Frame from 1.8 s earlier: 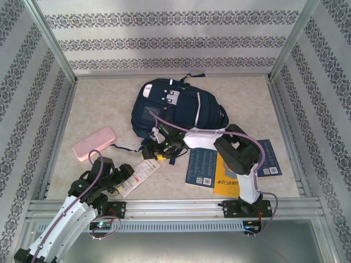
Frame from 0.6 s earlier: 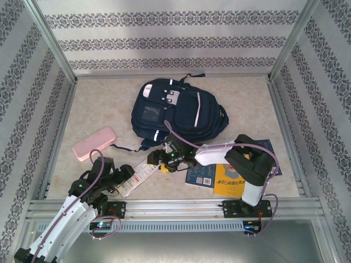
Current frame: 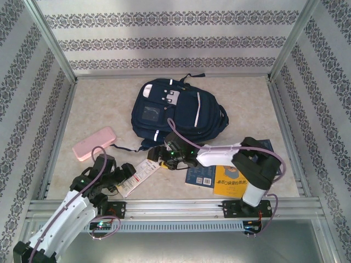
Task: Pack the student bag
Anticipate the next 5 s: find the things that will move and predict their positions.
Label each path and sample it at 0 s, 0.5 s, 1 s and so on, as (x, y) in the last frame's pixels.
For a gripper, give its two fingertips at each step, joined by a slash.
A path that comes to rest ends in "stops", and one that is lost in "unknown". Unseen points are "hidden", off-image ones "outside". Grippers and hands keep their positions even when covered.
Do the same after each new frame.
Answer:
white printed stationery pack: (138, 178) (137, 173) (136, 172) (135, 172) (135, 172) (135, 172) (134, 172) (134, 171) (136, 168) (142, 165) (154, 151)
robot's left gripper: (122, 182)/(134, 172) (120, 173)/(135, 164) (121, 166)/(136, 158) (124, 167)/(137, 158) (125, 167)/(138, 158) (125, 167)/(137, 158) (125, 168)/(137, 158) (128, 166)/(138, 157) (132, 166)/(140, 157) (128, 155)/(140, 146) (126, 140)/(141, 134)
robot's right gripper: (148, 158)/(159, 164) (154, 170)/(166, 176) (148, 162)/(158, 170) (144, 148)/(153, 156) (146, 164)/(157, 171) (140, 169)/(150, 177) (137, 165)/(147, 173) (138, 162)/(146, 168) (139, 162)/(141, 163) (146, 162)/(146, 162) (157, 147)/(157, 147)

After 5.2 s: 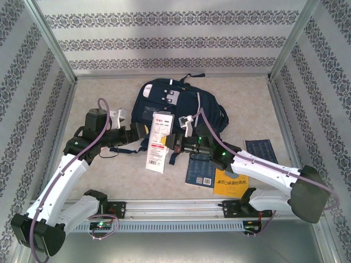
white printed stationery pack: (160, 142) (157, 148) (157, 141) (157, 126) (164, 119) (181, 113) (220, 117) (241, 124) (240, 128) (240, 126) (217, 119)
robot's left gripper: (136, 136)/(148, 131) (156, 132)/(159, 131) (159, 125)/(159, 125) (148, 109)/(148, 109) (149, 107)/(149, 106) (150, 112)/(152, 107) (171, 101)/(184, 99) (196, 108)/(204, 107) (201, 112)/(207, 112) (199, 109)/(200, 110) (185, 90)/(186, 90)
robot's right gripper: (162, 140)/(163, 140) (161, 146)/(161, 146) (168, 140)/(172, 140) (180, 129)/(185, 134) (174, 123)/(175, 127) (181, 120)/(181, 121) (236, 115)/(236, 116) (249, 128)/(250, 129) (245, 129)/(246, 130) (245, 127)/(247, 128) (230, 121)/(231, 122)

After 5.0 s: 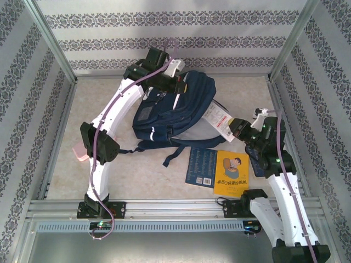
white printed stationery pack: (217, 119) (199, 123) hidden hidden hidden hidden hidden hidden hidden hidden hidden
navy blue backpack: (177, 112) (179, 116) (176, 115) (169, 111) (163, 108) (157, 107) stops
pink pencil case: (94, 144) (94, 144) (94, 144) (94, 144) (94, 144) (94, 144) (95, 144) (96, 145) (104, 154) (120, 160) (129, 163)
dark blue book: (201, 167) (200, 174) stops
robot's left gripper: (185, 90)/(186, 90) (188, 94)/(188, 94) (185, 91)/(185, 91) (181, 89)/(181, 89) (176, 94)/(179, 94) (157, 93)/(169, 91) (88, 118)/(100, 108) (90, 132)/(101, 121) (98, 145)/(106, 131) (109, 155)/(120, 141) (116, 164)/(131, 153)
robot's right gripper: (230, 121)/(231, 122) (204, 121)/(204, 122) (172, 103)/(180, 110) (191, 112)/(205, 118) (207, 131)/(224, 135) (217, 134)/(237, 139) (197, 142)/(215, 142) (192, 144)/(209, 144) (191, 146)/(207, 146) (188, 148)/(204, 147) (188, 149)/(204, 147)

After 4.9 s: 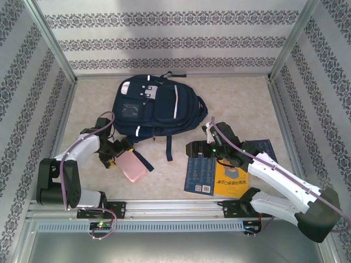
pink pencil case: (129, 163) (129, 163) (130, 164) (131, 164) (130, 162) (130, 156) (139, 146) (149, 139) (152, 137) (158, 137) (201, 129)
robot's left gripper: (116, 163)/(130, 151) (118, 166)/(133, 154) (119, 166)/(133, 152) (121, 168)/(136, 154) (121, 167)/(134, 155) (117, 160)/(129, 144) (130, 148)/(139, 131) (142, 144)/(149, 126) (146, 142)/(152, 124) (146, 143)/(153, 125) (147, 120)/(162, 108)
robot's right gripper: (188, 149)/(204, 147) (187, 150)/(203, 148) (187, 150)/(203, 149) (187, 150)/(203, 148) (186, 150)/(203, 148) (184, 149)/(198, 146) (171, 146)/(182, 144) (163, 142)/(173, 140) (157, 140)/(163, 139) (159, 141)/(162, 141) (204, 130)/(207, 132)

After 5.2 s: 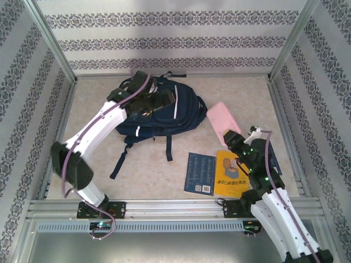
navy blue backpack: (157, 107) (157, 107) (157, 107) (157, 107) (157, 107) (157, 105) (155, 117) (157, 115) (160, 115) (159, 114) (154, 114)
pink pencil case: (225, 124) (233, 133) (235, 137) (233, 137) (231, 138) (225, 131) (200, 129) (175, 128) (162, 126) (158, 127) (157, 126)
robot's left gripper: (153, 110)/(170, 101) (171, 95)/(185, 95) (174, 102)/(183, 101) (178, 102)/(184, 102) (180, 105)/(181, 105) (165, 83)/(165, 83) (154, 91)/(155, 91) (155, 88)/(155, 88) (156, 88)/(157, 88) (156, 86)/(156, 86) (149, 87)/(149, 87)
robot's right gripper: (225, 131)/(229, 134) (235, 140)/(239, 143) (235, 141)/(239, 144) (231, 142)/(235, 145) (230, 142)/(235, 144) (226, 136)/(230, 139) (206, 134)/(210, 136) (184, 130)/(187, 132) (162, 127)/(166, 130) (144, 128)/(153, 131) (162, 124)/(175, 125)

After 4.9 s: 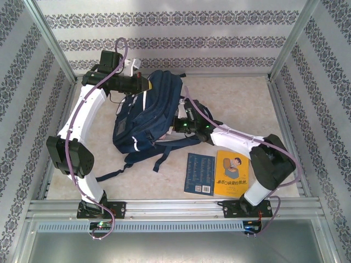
navy blue backpack: (157, 114) (142, 115) (137, 124) stops
dark blue book: (200, 174) (200, 174) (200, 174) (200, 174) (197, 173) (186, 172) stops
robot's left gripper: (150, 87)/(150, 87) (141, 90)/(141, 90) (136, 108)/(147, 106) (154, 148)/(164, 147) (157, 158)/(168, 156) (161, 162)/(172, 160) (169, 162)/(180, 162) (173, 167)/(182, 166) (174, 167)/(179, 167) stops
robot's right gripper: (157, 123)/(169, 125) (179, 128)/(195, 128) (196, 150)/(213, 150) (197, 162)/(213, 166) (193, 162)/(208, 168) (187, 160)/(202, 164) (198, 164)/(210, 168) (193, 165)/(201, 169) stops

